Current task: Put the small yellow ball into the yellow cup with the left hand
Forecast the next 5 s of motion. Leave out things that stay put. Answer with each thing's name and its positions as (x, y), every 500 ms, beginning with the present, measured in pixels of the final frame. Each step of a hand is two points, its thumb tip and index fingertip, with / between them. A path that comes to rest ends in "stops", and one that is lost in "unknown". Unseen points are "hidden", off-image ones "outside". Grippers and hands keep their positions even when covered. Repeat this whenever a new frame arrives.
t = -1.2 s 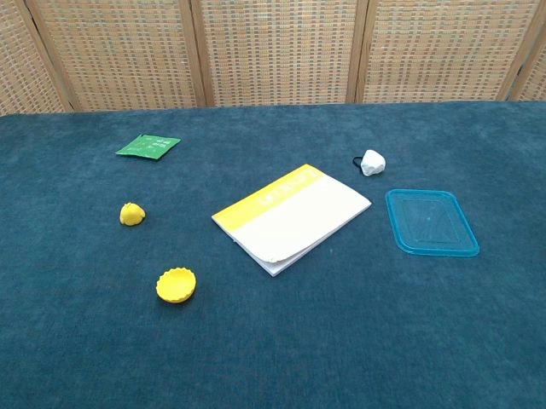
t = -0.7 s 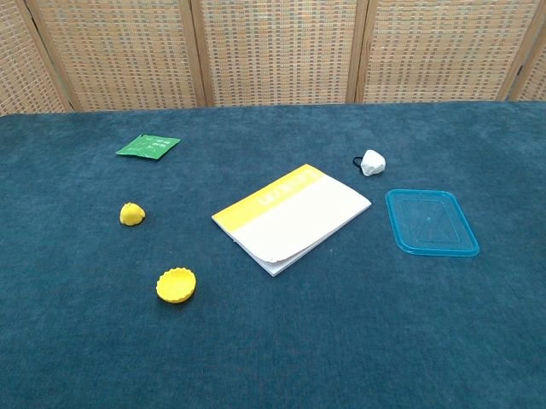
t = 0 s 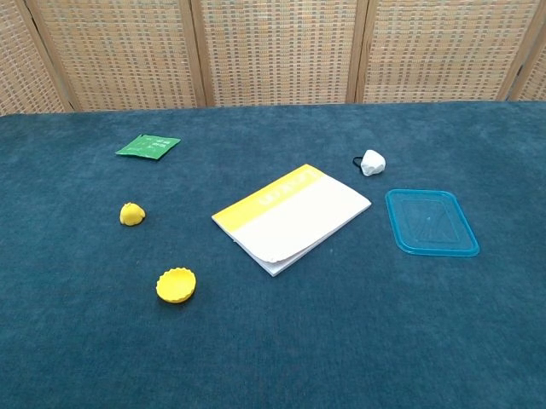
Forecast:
small yellow ball: (132, 215) (132, 215) (132, 215) (132, 215) (132, 215) (132, 215) (132, 216) (131, 217) (132, 212) (139, 219) (156, 254)
left robot hand: outside outside (14, 200)/(45, 157) (78, 212)/(102, 181) (92, 218)/(113, 189) (107, 225)/(126, 198) (118, 226)/(133, 203) (124, 226)/(135, 207) (125, 221)/(137, 202) (130, 229)/(146, 208) (144, 265)/(164, 241)

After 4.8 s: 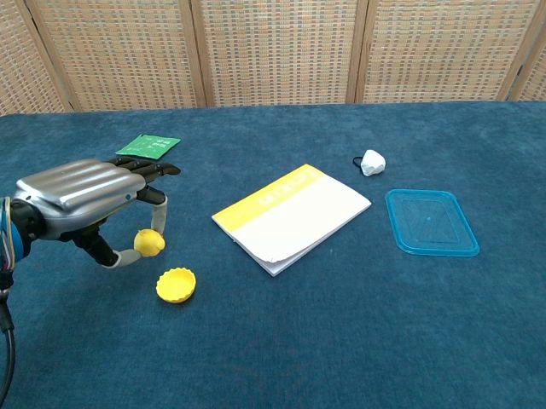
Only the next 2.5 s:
small yellow ball: (148, 243) (166, 270) (167, 274) (176, 283) stops
left robot hand: (137, 254)/(157, 231) (153, 282)/(176, 257) (153, 285)/(178, 256) (153, 289)/(200, 233) (84, 232)/(127, 140) outside

